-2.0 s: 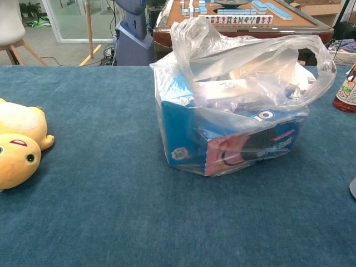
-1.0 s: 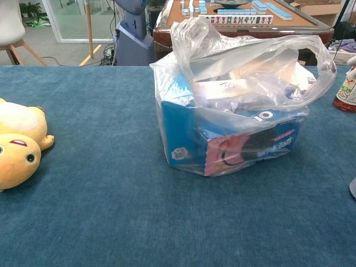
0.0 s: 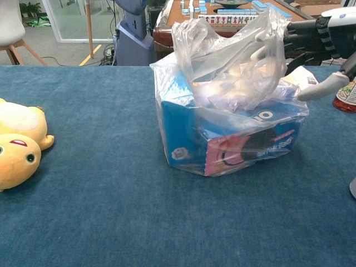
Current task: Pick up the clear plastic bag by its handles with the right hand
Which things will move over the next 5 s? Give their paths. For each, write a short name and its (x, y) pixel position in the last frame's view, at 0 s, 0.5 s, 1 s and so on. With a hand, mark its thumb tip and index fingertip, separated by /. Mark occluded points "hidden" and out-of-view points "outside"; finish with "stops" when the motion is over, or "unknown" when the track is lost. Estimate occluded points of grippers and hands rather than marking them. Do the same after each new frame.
right robot hand: (298, 97)/(256, 37) (285, 77)/(249, 19) (263, 49)/(241, 7) (288, 14)/(260, 2) (285, 0)/(242, 11) (267, 0)/(228, 9) (265, 0)/(231, 15) (223, 0)/(204, 27) (204, 2)/(190, 34) (197, 7)/(183, 38) (181, 0)/(167, 25)

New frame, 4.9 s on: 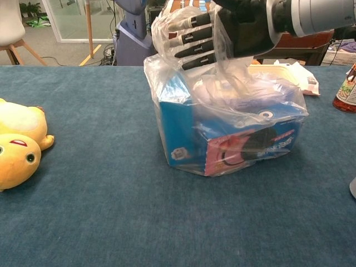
clear plastic bag of snack boxes: (222, 98) (222, 96) (221, 95) (221, 94) (219, 94) (218, 94) (217, 92) (218, 92) (218, 94) (217, 92) (219, 89)
right robot hand: (181, 0)/(167, 28) (181, 0)/(165, 12) (179, 0)/(162, 4) (175, 0)/(157, 1) (167, 0)/(146, 0) (160, 0)/(138, 0) (156, 0)/(133, 0) (156, 0)/(130, 1) (159, 0)/(133, 3) (152, 0)/(126, 0) (167, 0)/(145, 0)

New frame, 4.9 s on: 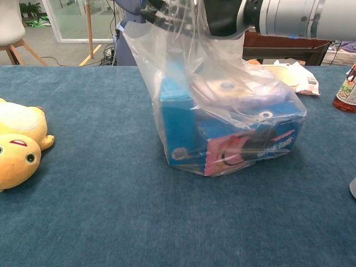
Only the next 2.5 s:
clear plastic bag of snack boxes: (217, 90) (223, 88) (229, 85) (231, 76) (211, 60) (199, 43)
right robot hand: (164, 0)/(140, 0) (180, 0)/(162, 0) (196, 0)/(181, 0) outside outside outside

